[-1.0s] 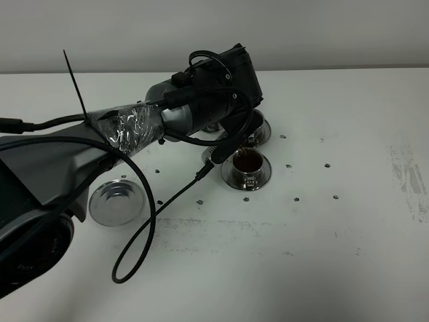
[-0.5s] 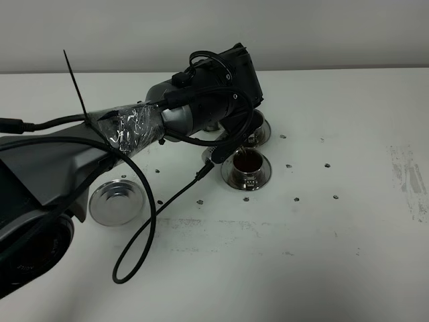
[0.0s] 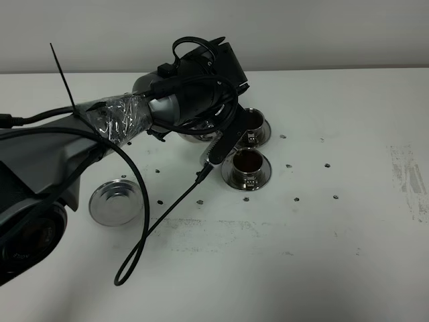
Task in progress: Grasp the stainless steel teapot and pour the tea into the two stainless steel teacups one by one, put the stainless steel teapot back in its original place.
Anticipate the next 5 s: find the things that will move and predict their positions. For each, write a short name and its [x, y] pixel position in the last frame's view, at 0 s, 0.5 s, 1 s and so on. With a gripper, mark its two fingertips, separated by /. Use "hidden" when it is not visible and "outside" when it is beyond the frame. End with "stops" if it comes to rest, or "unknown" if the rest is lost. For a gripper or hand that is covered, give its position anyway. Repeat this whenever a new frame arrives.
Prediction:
stainless steel teapot: [207, 121] [210, 122] [231, 151] [252, 180] [260, 196] [249, 194] [194, 155] [120, 165] [107, 180] [111, 187] [112, 188]
black robot gripper: [188, 109]/[185, 117] [183, 118]/[181, 126] [202, 149]/[202, 157] [222, 180]/[223, 188] [230, 199]/[233, 207] [220, 199]/[223, 207] [166, 169]/[171, 175] [93, 189]/[100, 192] [81, 205]/[89, 208] [87, 211]/[95, 214] [88, 212]/[96, 215]

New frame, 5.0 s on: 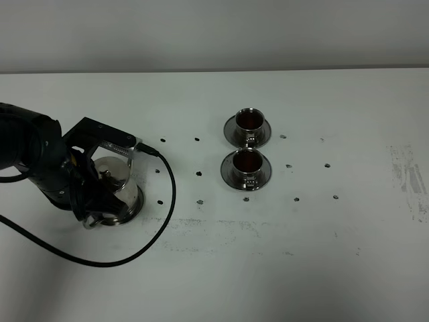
black robot gripper: [88, 212]/[96, 215] [87, 211]/[95, 214] [86, 212]/[101, 219] [64, 194]/[78, 213] [29, 155]/[22, 190] outside outside outside outside outside outside

